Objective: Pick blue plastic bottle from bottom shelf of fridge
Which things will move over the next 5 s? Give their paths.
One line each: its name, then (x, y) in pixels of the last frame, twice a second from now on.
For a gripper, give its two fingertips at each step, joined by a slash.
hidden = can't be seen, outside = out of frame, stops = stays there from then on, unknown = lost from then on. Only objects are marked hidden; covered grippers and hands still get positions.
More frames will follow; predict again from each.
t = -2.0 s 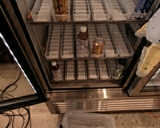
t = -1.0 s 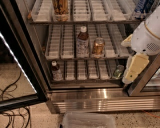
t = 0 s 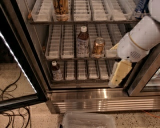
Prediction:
robot gripper: (112, 86)/(110, 50) (90, 91)/(93, 62) (74, 95)/(82, 67) (72, 94)/(82, 66) (69, 98)/(80, 71) (64, 106)/(79, 78) (61, 111)/(76, 82) (61, 110)/(78, 82) (60, 111)/(80, 85) (63, 105)/(85, 84) (61, 101)/(84, 82)

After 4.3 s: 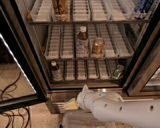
robot gripper: (63, 106)/(86, 85) (61, 103)/(84, 82) (59, 99)/(83, 80) (57, 95)/(82, 77) (54, 89)/(79, 71) (52, 85)/(77, 67) (49, 84)/(74, 68) (45, 84)/(70, 68) (45, 82)/(68, 68) (48, 78)/(70, 67) (49, 75)/(69, 66)

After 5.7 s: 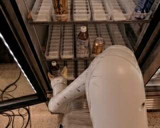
robot gripper: (48, 73)/(66, 66) (48, 72)/(65, 67) (48, 72)/(66, 70) (47, 71)/(62, 68) (46, 69)/(61, 67) (48, 68)/(61, 66) (48, 68)/(60, 66) (49, 67)/(61, 65) (50, 68)/(62, 67) stops

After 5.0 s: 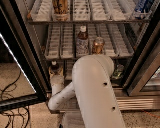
white-capped plastic tea bottle: (56, 72) (56, 72) (56, 72) (54, 73) (54, 73) (54, 72) (54, 72) (53, 71) (53, 71) (55, 74) (60, 79)
robot gripper: (50, 68)/(62, 67) (49, 69)/(61, 68) (49, 69)/(61, 68) (48, 70)/(60, 68) (47, 69)/(60, 68) (47, 69)/(60, 67) (47, 69)/(60, 67) (46, 68)/(58, 66) (45, 69)/(57, 66) (47, 71)/(59, 68) (53, 77)/(65, 73)

